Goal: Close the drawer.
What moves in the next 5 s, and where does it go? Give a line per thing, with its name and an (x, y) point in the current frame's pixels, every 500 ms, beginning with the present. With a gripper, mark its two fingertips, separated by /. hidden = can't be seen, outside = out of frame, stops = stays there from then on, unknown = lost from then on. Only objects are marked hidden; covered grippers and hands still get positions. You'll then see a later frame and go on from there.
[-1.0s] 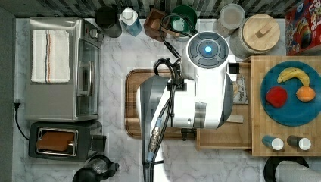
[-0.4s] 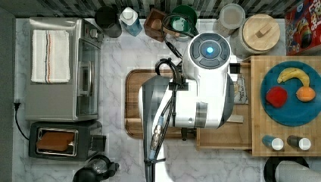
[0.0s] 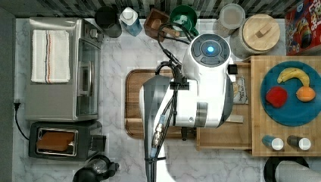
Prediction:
wooden drawer with black handle: (224, 105) (224, 105) (224, 105) (224, 105) (224, 105) (226, 105) (235, 105) (246, 105) (265, 105) (270, 105) (274, 105)
bag of potato chips: (226, 92) (226, 92) (226, 92) (226, 92) (226, 92) (228, 92) (236, 92) (247, 92) hidden hidden hidden
pale rectangular bar: (229, 118) (229, 118) (229, 118) (229, 118) (229, 118) (232, 118) (240, 118) (251, 118) hidden hidden hidden
gripper: (198, 93)/(184, 82) (189, 91)/(169, 80) (168, 80)/(160, 78) (164, 103)/(160, 103) (174, 108)/(170, 108) (183, 108)/(179, 108) (192, 105)/(189, 106) (204, 103)/(200, 104) (225, 100)/(221, 100) (236, 99)/(232, 100) (236, 99)/(232, 99)

